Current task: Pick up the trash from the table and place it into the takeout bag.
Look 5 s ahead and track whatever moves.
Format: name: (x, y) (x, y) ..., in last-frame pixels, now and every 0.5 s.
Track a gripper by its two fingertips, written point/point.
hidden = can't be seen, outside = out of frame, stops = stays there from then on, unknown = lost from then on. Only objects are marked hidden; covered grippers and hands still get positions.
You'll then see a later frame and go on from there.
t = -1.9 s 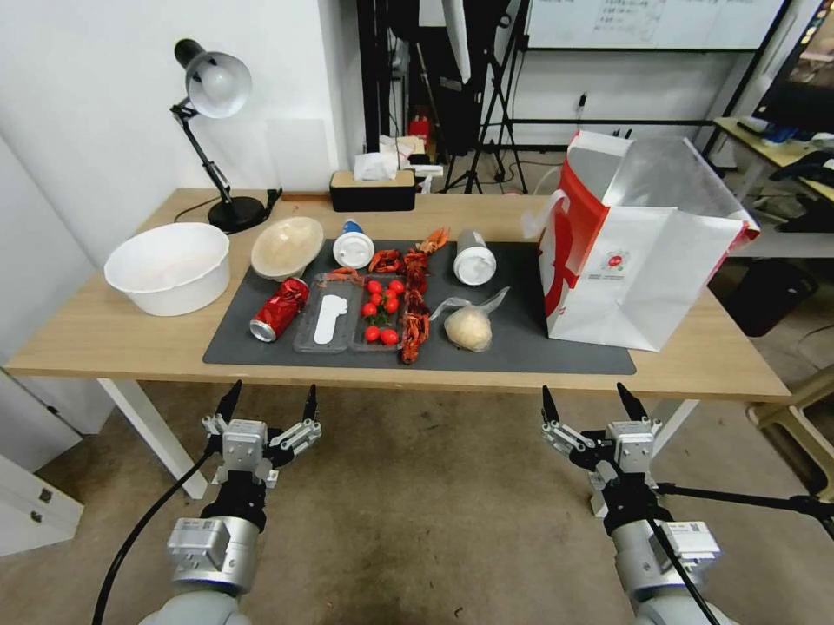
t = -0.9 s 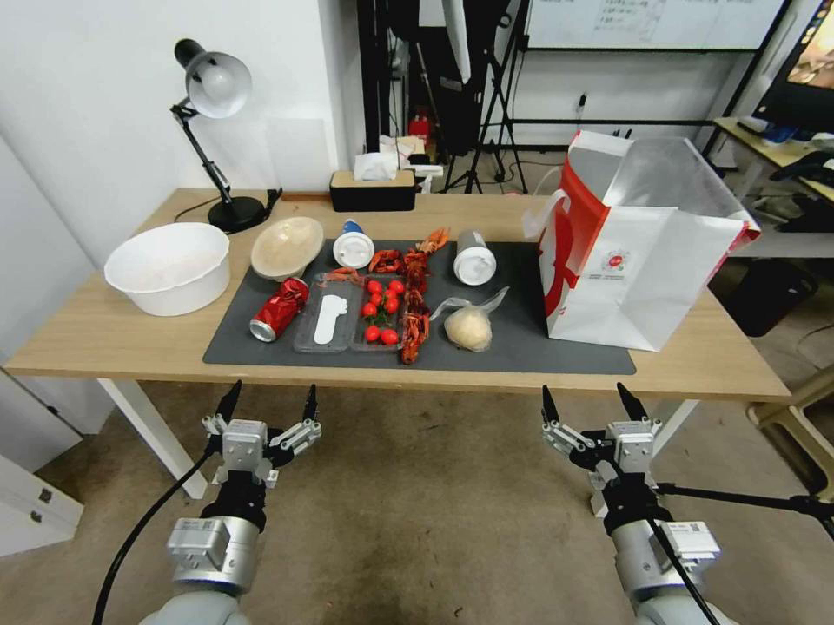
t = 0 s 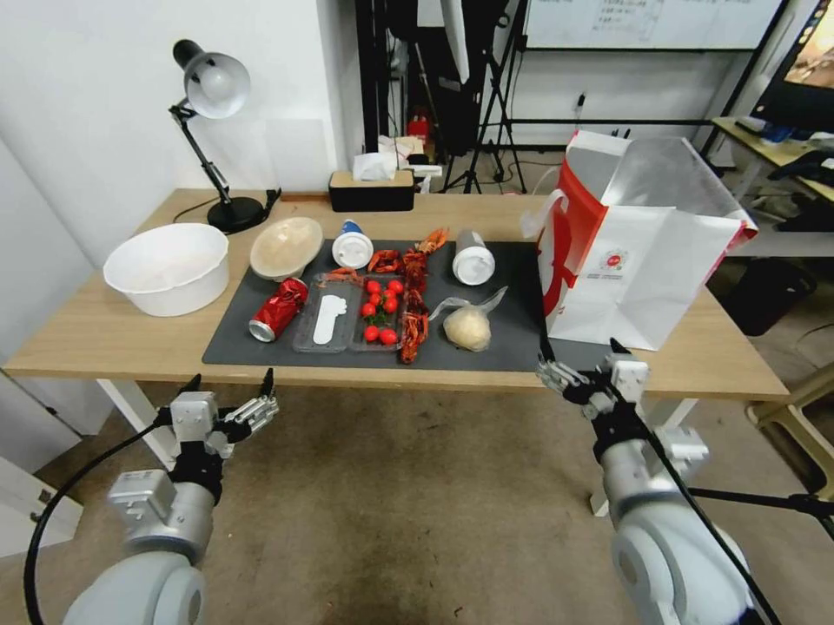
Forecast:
bun in clear plastic bag: (469, 324) (469, 324) (469, 324) (469, 324) (468, 323) (469, 322) (467, 290) (521, 188) (651, 139) (673, 156) hidden
robot's right gripper: (615, 349)/(548, 344) (577, 331)/(516, 327) (537, 323)/(484, 318) (520, 321)/(469, 317) (489, 318)/(454, 317) (474, 325)/(465, 325) (473, 299)/(470, 299) (542, 169)/(538, 169) (627, 129)/(623, 128) (684, 154)/(680, 153) (697, 167)/(660, 156)

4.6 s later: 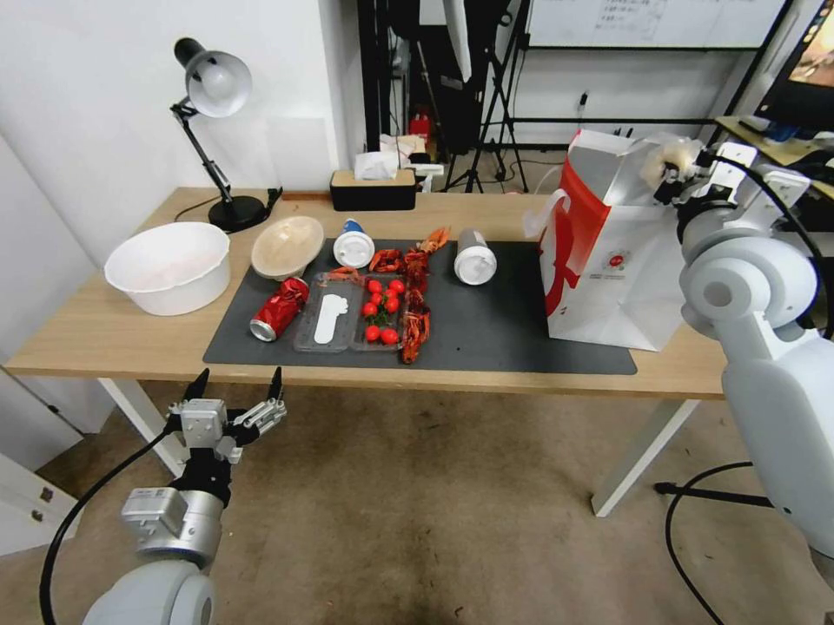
robot's right gripper: (681, 163)/(673, 161) (700, 168)/(657, 155) (675, 121)/(611, 103) (595, 221)/(527, 237) (596, 340)/(528, 350) (588, 375)/(523, 380) (588, 375)/(523, 379) (574, 333)/(514, 329) (528, 277)/(476, 272) (511, 256)/(463, 250) (503, 254)/(457, 248)

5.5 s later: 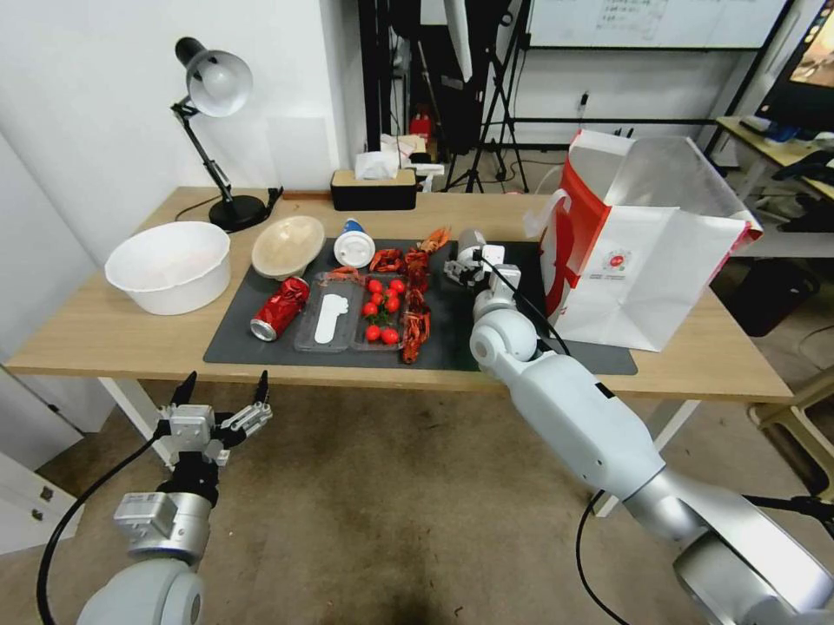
white lidded paper cup: (474, 258) (473, 255) (464, 233) (494, 116) (669, 81) (661, 160) hidden hidden hidden hidden hidden
robot's right gripper: (499, 256)/(454, 250) (489, 256)/(457, 252) (483, 240)/(450, 236) (488, 164)/(449, 158) (704, 107)/(647, 105) (709, 154)/(637, 150) (698, 98)/(625, 84) (580, 201)/(514, 214) (587, 321)/(518, 331) (610, 376)/(541, 376) (603, 389)/(537, 388)

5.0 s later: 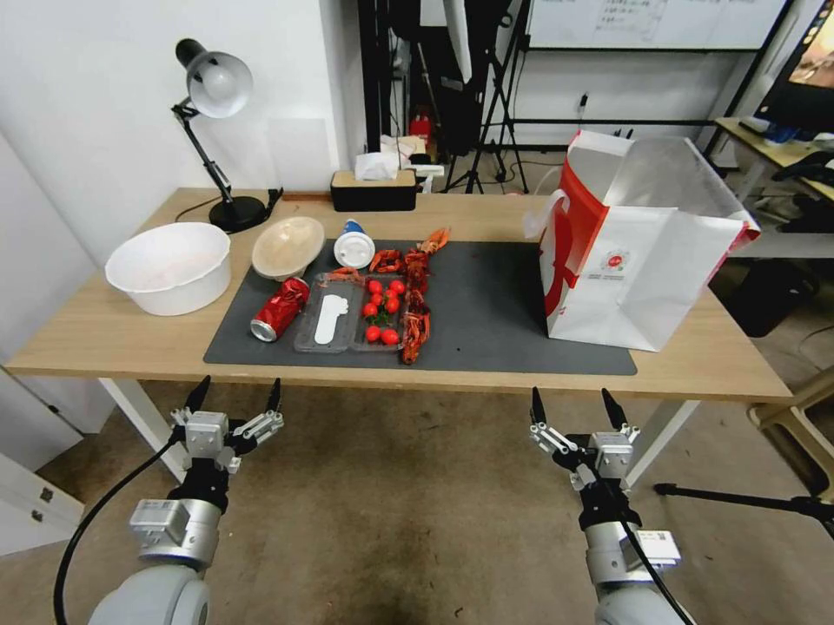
crushed red soda can: (279, 309) (279, 309) (279, 309) (279, 309) (279, 308) (277, 304) (281, 282) (324, 246) (429, 202) (528, 176) (626, 150)
robot's left gripper: (212, 377)/(279, 380) (221, 367)/(285, 372) (222, 326)/(279, 332) (234, 322)/(286, 326) (244, 325)/(291, 328) (254, 322)/(279, 323) (250, 301)/(276, 305) (281, 266)/(308, 273) (340, 240)/(365, 250) (454, 195)/(477, 209) (590, 143)/(618, 156)

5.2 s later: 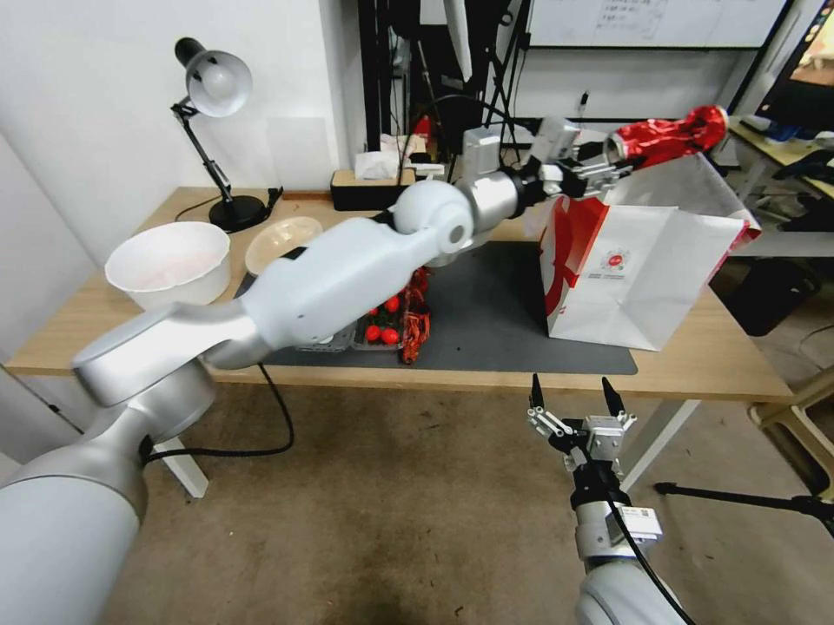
robot's left gripper: (614, 147)/(642, 160) (605, 153)/(643, 170) (544, 124)/(599, 139) (430, 114)/(481, 123) (262, 175)/(321, 189) (174, 247)/(241, 252) (163, 333)/(228, 330) (173, 364)/(236, 360) (185, 366)/(247, 365) (217, 331)/(276, 338) (234, 299)/(289, 316)
robot's right gripper: (603, 377)/(537, 374) (602, 373)/(536, 370) (599, 373)/(533, 370) (595, 375)/(530, 371) (592, 378)/(526, 375) (585, 379)/(521, 378) (584, 381)/(520, 380) (588, 382)/(524, 379) (589, 382)/(524, 379) stops

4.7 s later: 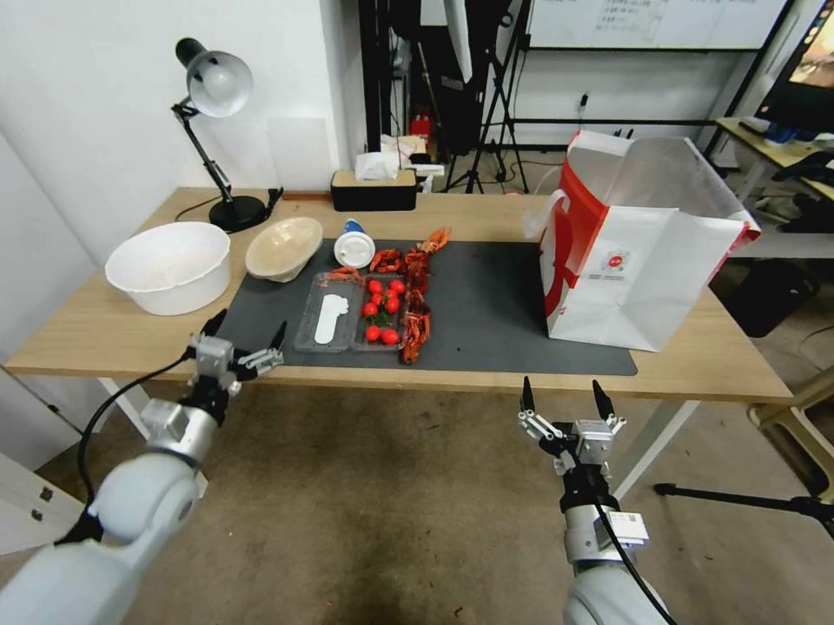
beige paper bowl: (284, 249) (284, 249) (284, 249) (284, 249) (284, 249) (274, 243) (288, 230) (377, 164) (519, 113) (651, 108) (687, 131)
robot's left gripper: (225, 319)/(282, 329) (237, 282)/(288, 307) (256, 256)/(299, 287) (260, 252)/(296, 280) (271, 257)/(291, 274) (280, 263)/(284, 267) (302, 242)/(302, 242) (373, 173)/(373, 173) (523, 112)/(523, 112) (648, 100)/(648, 100) (681, 132)/(682, 132)
robot's right gripper: (593, 381)/(528, 377) (595, 374)/(529, 371) (598, 374)/(532, 370) (601, 373)/(535, 368) (602, 374)/(536, 369) (602, 374)/(536, 369) (601, 375)/(536, 370) (604, 374)/(538, 368) (607, 375)/(541, 368) stops

